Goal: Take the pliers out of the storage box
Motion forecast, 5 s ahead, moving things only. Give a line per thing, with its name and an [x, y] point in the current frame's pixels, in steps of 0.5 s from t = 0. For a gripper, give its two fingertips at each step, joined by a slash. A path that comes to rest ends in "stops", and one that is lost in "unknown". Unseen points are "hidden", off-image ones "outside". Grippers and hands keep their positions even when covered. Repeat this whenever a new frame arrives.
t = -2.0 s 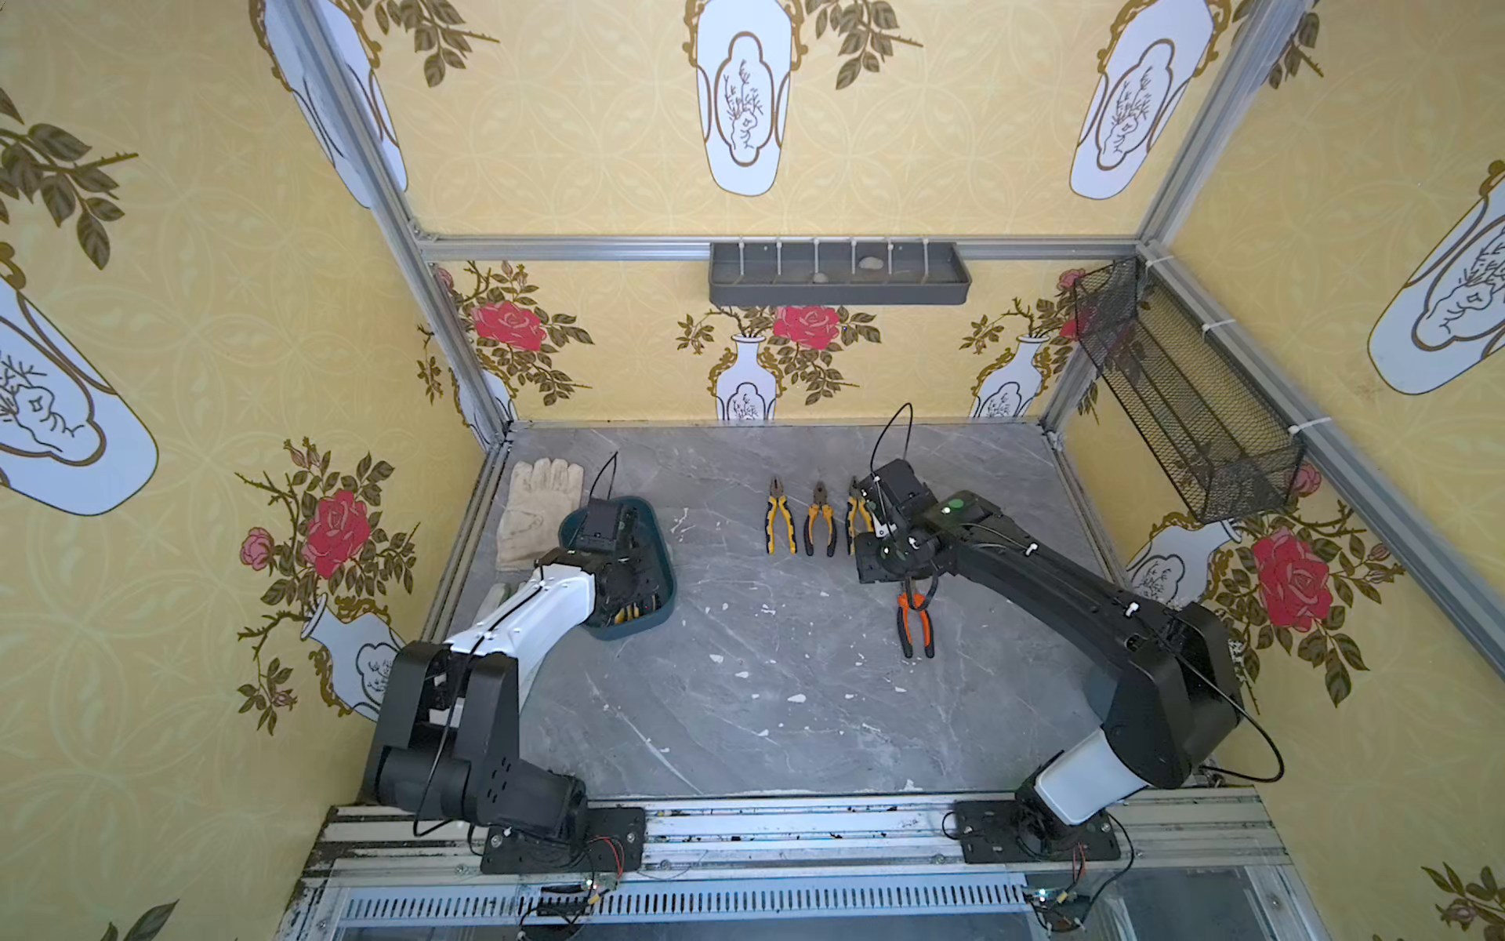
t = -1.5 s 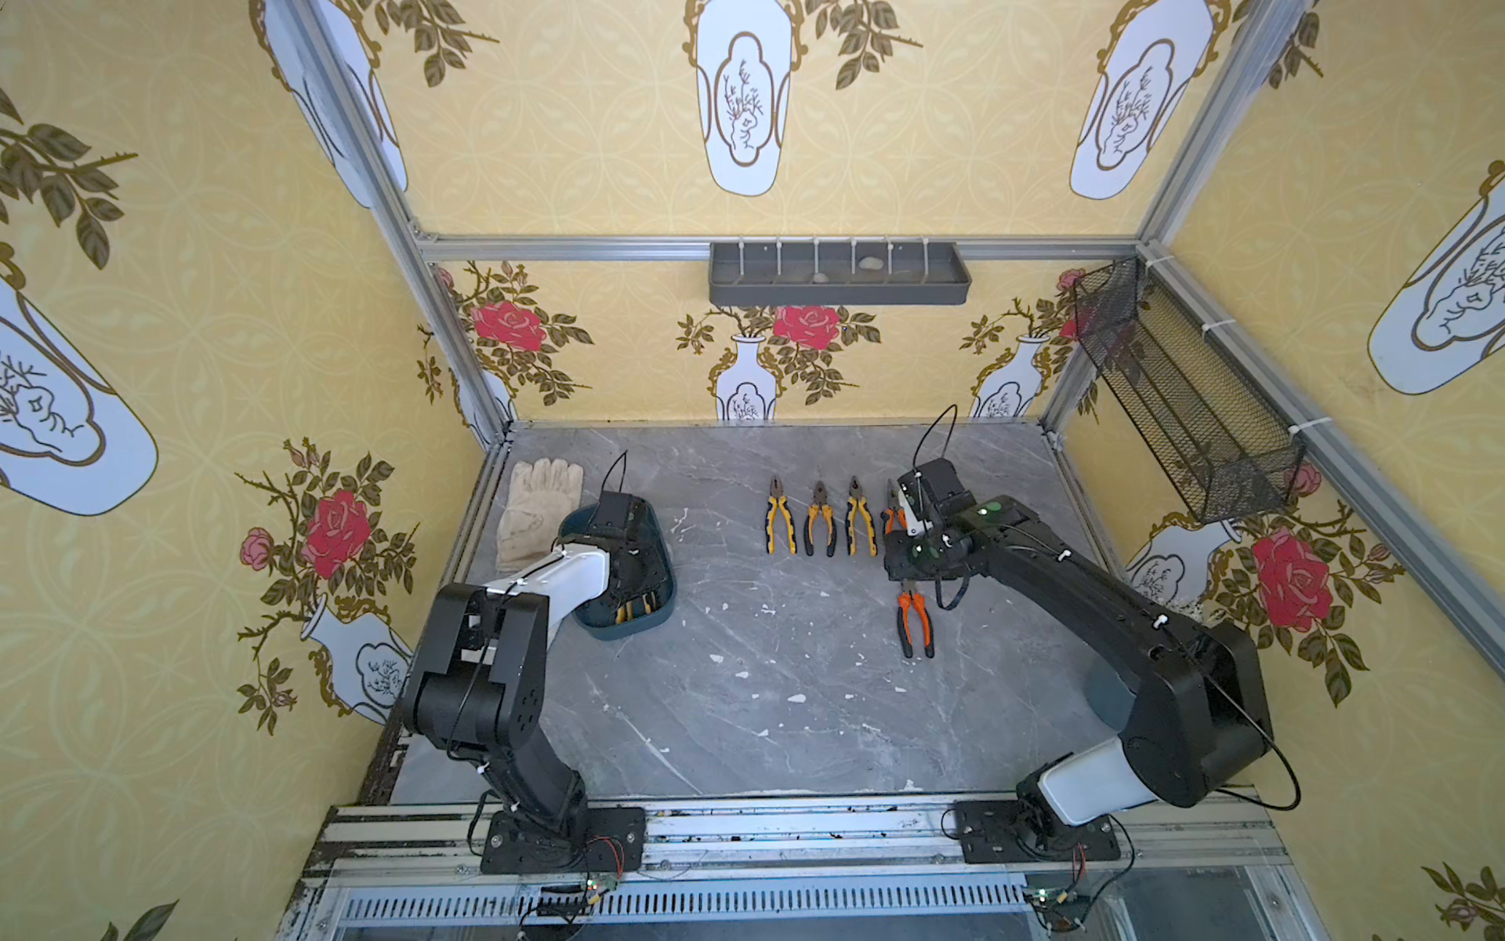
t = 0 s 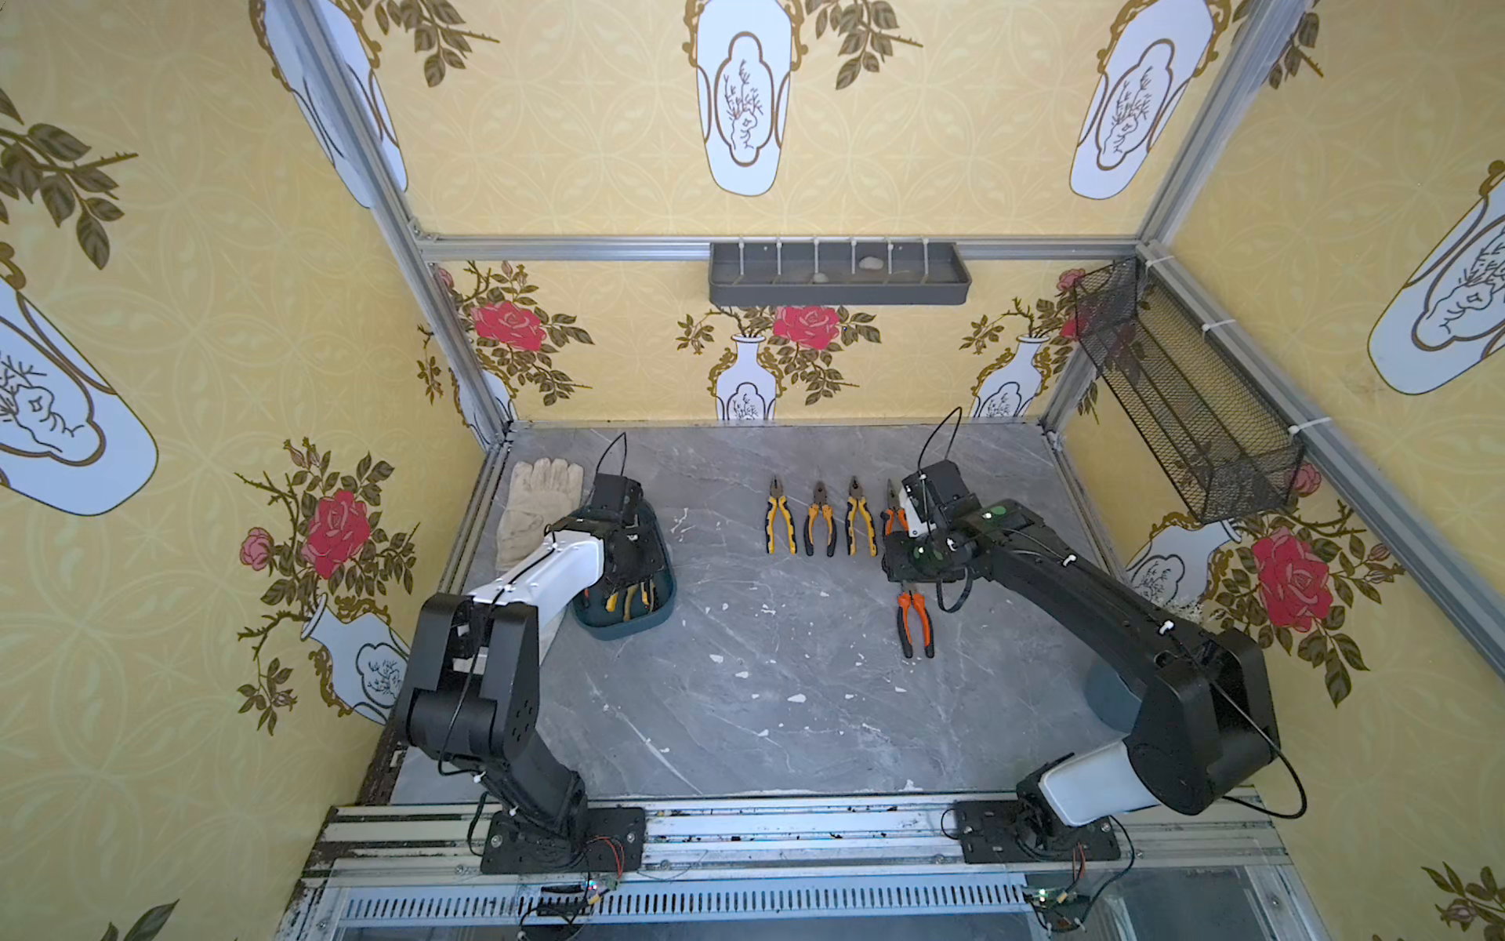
robot's left gripper: [644, 568]/[647, 566] [628, 563]/[633, 562] [636, 565]/[646, 564] [610, 556]/[636, 552] [612, 586]/[629, 582] [616, 580]/[635, 575] [622, 559]/[640, 555] [618, 560]/[633, 556] [633, 569]/[647, 564] [647, 566]/[661, 562] [650, 567]/[654, 566]

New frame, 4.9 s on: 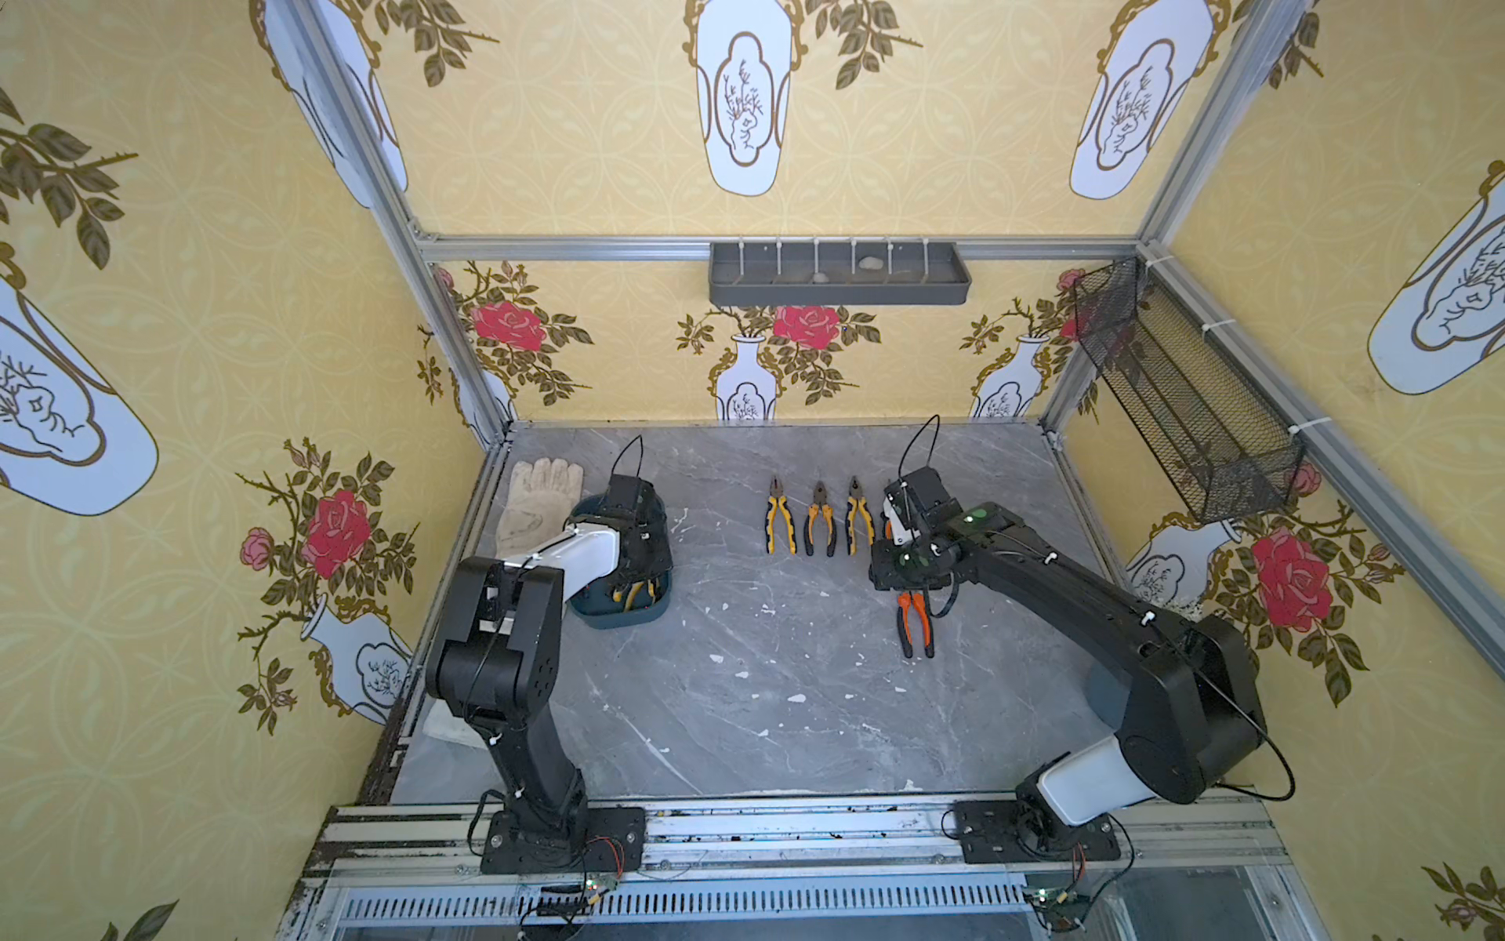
robot's left gripper: [652, 566]/[656, 565] [639, 563]/[644, 563] [625, 573]/[648, 571] [596, 577]/[618, 572] [601, 605]/[620, 600] [592, 590]/[612, 585] [585, 604]/[605, 600] [581, 586]/[604, 581] [599, 593]/[610, 591] stops

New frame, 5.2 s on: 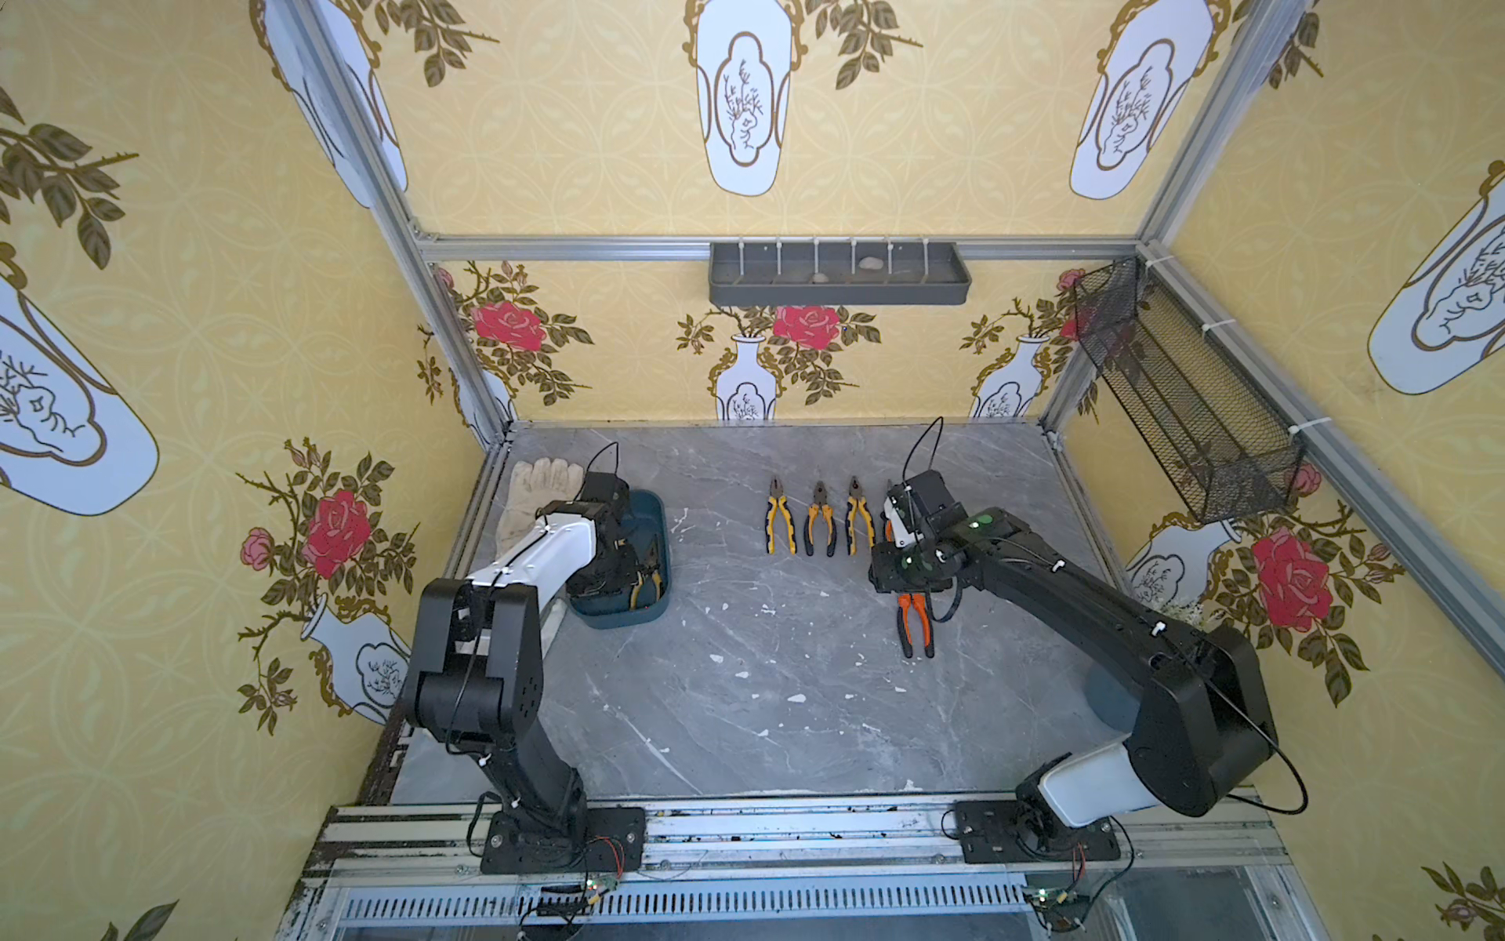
large yellow long-nose pliers: [618, 565] [616, 565] hidden hidden hidden [629, 568] [628, 566] [628, 565] [662, 564] [706, 562] [714, 565]
robot's left gripper: [607, 590]/[610, 590] [608, 571]/[613, 570] [623, 598]/[629, 597] [635, 612]/[640, 611] [630, 602]/[651, 599] [612, 595]/[629, 593] [621, 598]/[637, 596] [625, 595]/[631, 594] [628, 576]/[634, 576] [678, 588]/[684, 590] [688, 588]/[694, 590]
robot's right gripper: [870, 578]/[900, 577] [867, 577]/[898, 577] [855, 578]/[885, 577] [854, 580]/[885, 579] [854, 580]/[884, 579] [856, 581]/[886, 580] [857, 583]/[887, 582] [857, 583]/[888, 582] [824, 571]/[855, 567] [734, 547]/[773, 543] [722, 494]/[761, 503]

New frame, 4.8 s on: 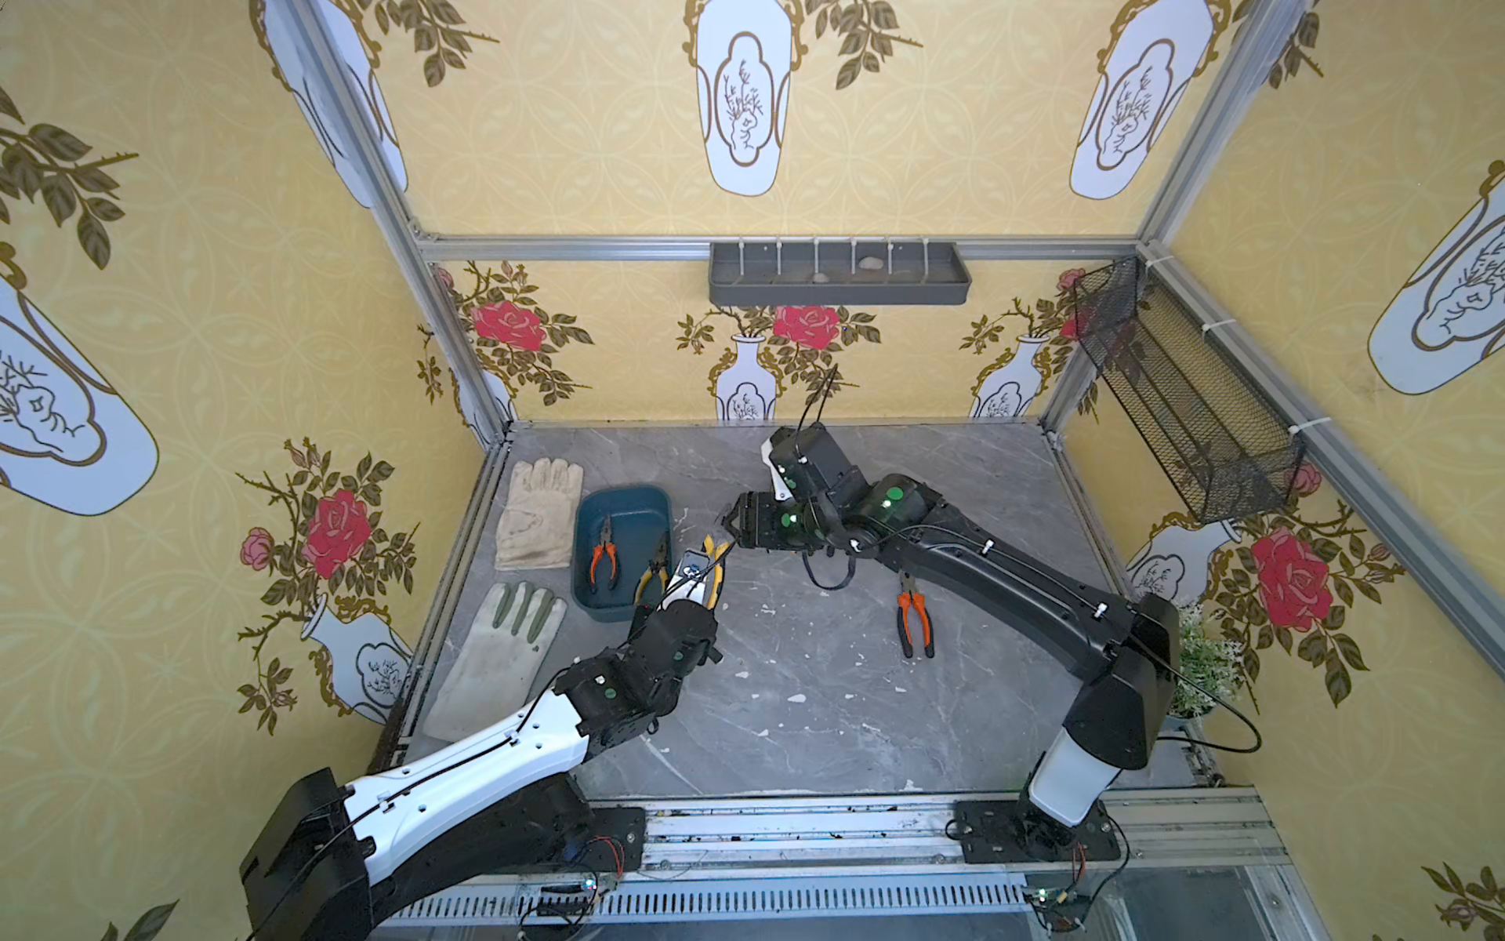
large yellow long-nose pliers: [710, 567] [720, 562] [726, 561] [729, 562] [734, 581] [844, 626] [868, 628] stops
robot's left gripper: [684, 589]/[691, 591] [692, 586]/[699, 587] [694, 586]/[701, 588] [698, 585]/[705, 587] [687, 569]/[729, 581] [701, 595]/[740, 606] [710, 602]/[748, 613] stops
robot's right gripper: [727, 522]/[766, 525] [725, 500]/[759, 512] [725, 512]/[748, 520] [726, 523]/[741, 528] [739, 534]/[751, 537] [832, 589]/[843, 588] [855, 594]/[867, 595] [862, 598]/[873, 598] [860, 598]/[875, 599] [861, 594]/[874, 594] [863, 585]/[876, 586]

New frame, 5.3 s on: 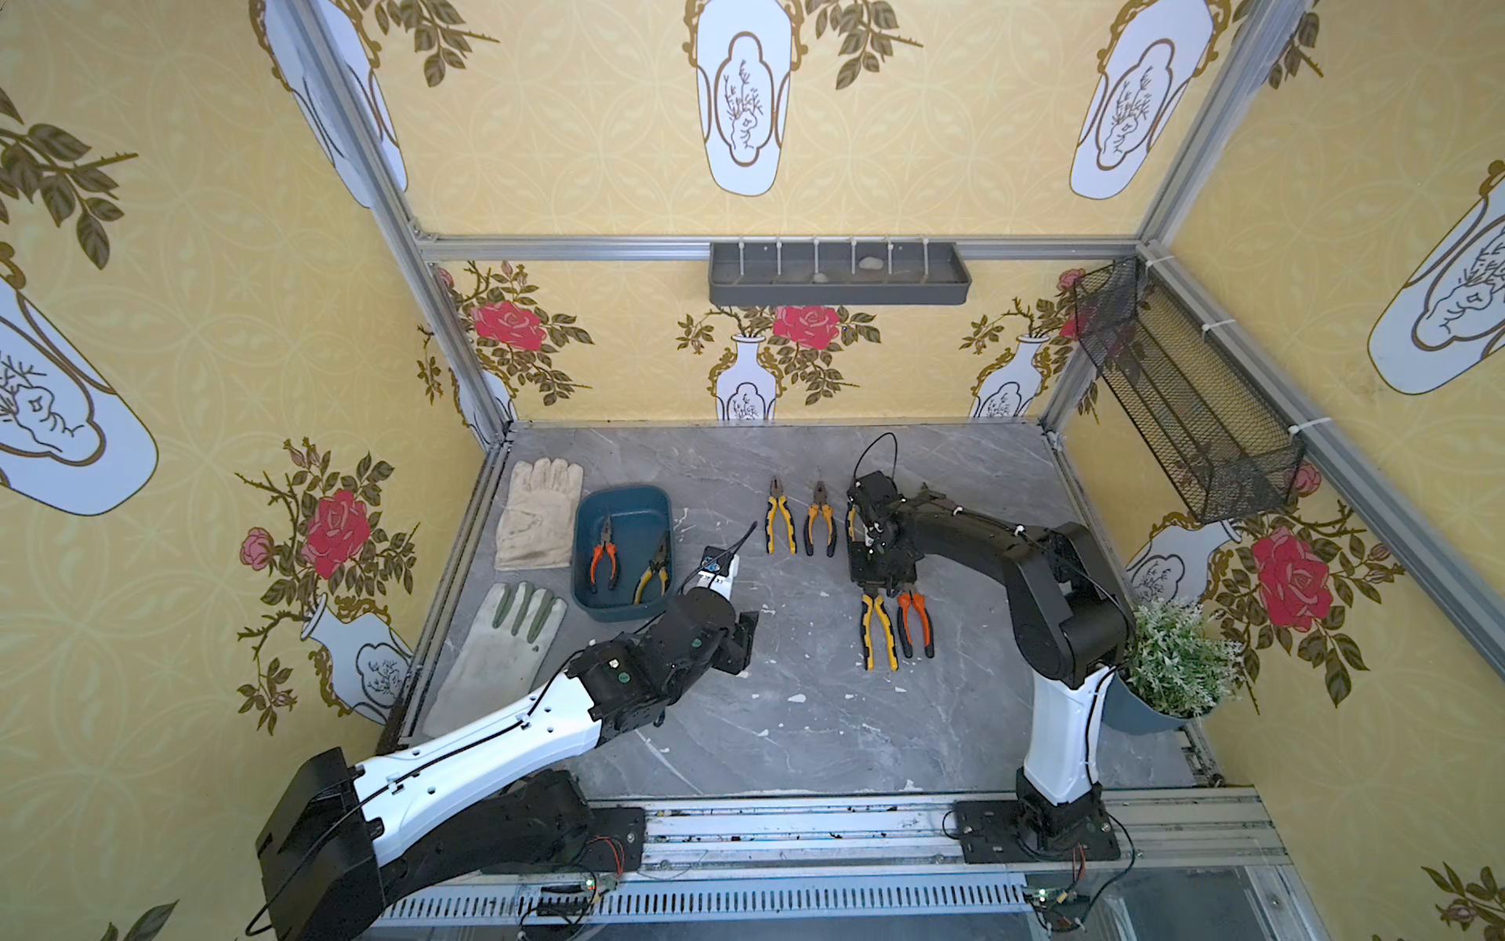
robot's left gripper: [719, 605]/[757, 616] [723, 603]/[760, 614] [726, 603]/[761, 614] [727, 602]/[763, 613] [671, 566]/[709, 565] [614, 597]/[652, 586] [606, 575]/[640, 565] [623, 565]/[633, 563] [608, 550]/[631, 544] [590, 575]/[616, 567] [603, 575]/[621, 569]
robot's right gripper: [863, 583]/[876, 583] [861, 576]/[873, 577] [861, 576]/[875, 577] [860, 573]/[873, 573] [853, 559]/[878, 560] stops

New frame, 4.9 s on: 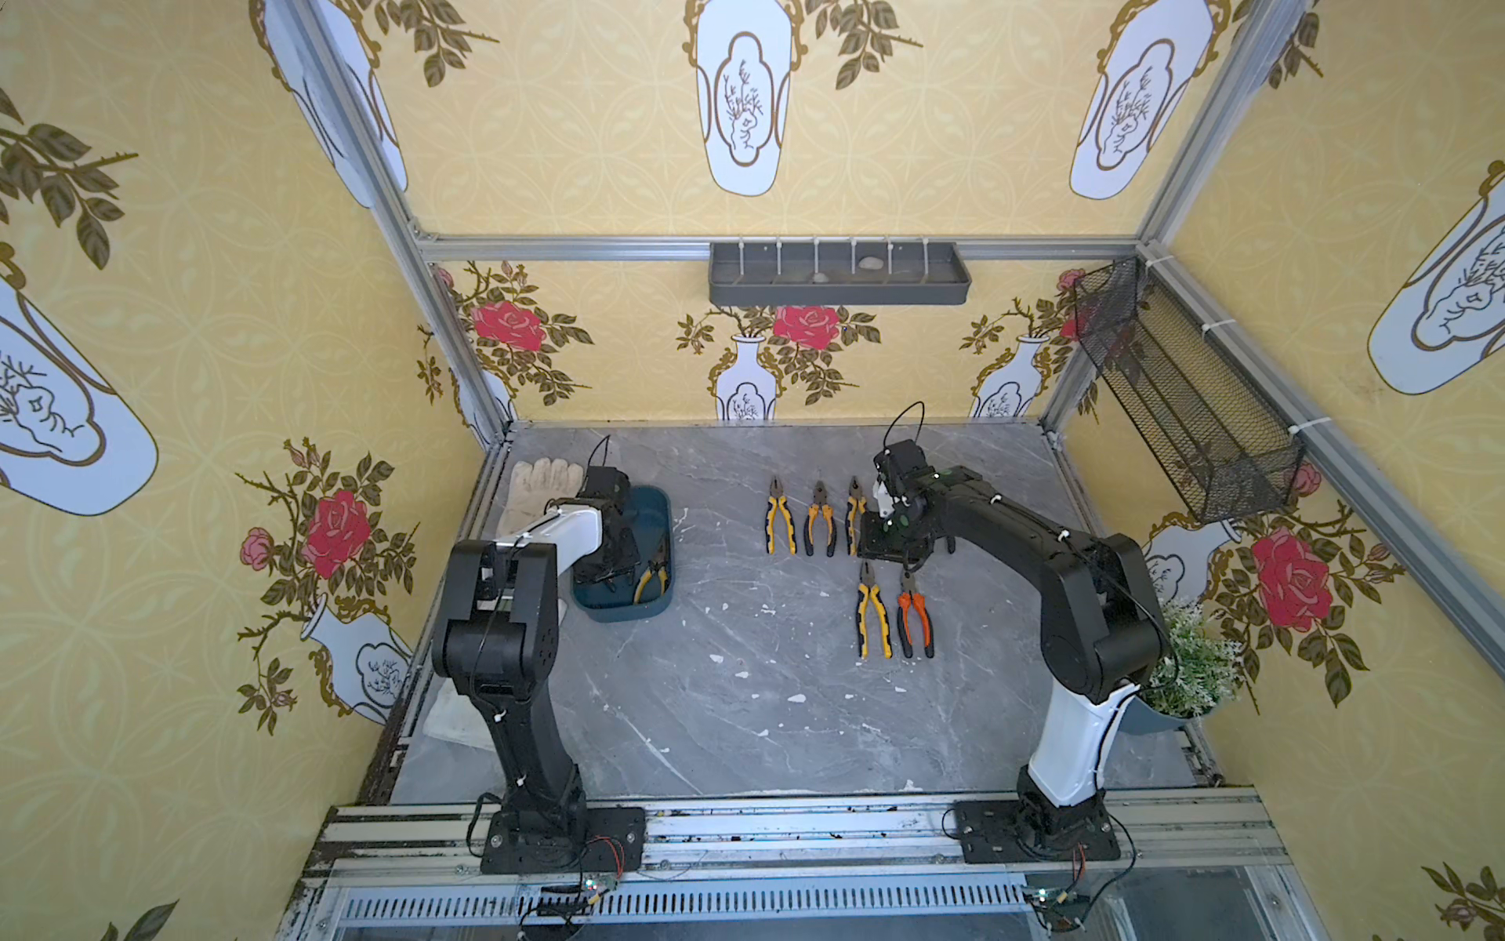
small orange pliers: [609, 560] [609, 560] [639, 542] [687, 517] [693, 517] [698, 510] [731, 544] [763, 578] [795, 612] [834, 625] [839, 628]
robot's left gripper: [601, 574]/[619, 567] [610, 578]/[615, 577] [633, 531]/[638, 531] [644, 534]/[649, 535] [665, 527]/[670, 529] [670, 522]/[675, 523] [676, 519]/[681, 521] [660, 508]/[703, 517] [666, 543]/[715, 551] [671, 556]/[719, 562] [671, 556]/[718, 562]
robot's right gripper: [859, 554]/[883, 556] [860, 551]/[885, 554] [833, 504]/[858, 505] [759, 417]/[786, 431] [705, 455]/[731, 467] [700, 463]/[727, 474] [705, 469]/[721, 477] [719, 482]/[724, 484] [798, 571]/[805, 572] [824, 585]/[831, 586] [823, 591]/[830, 593]

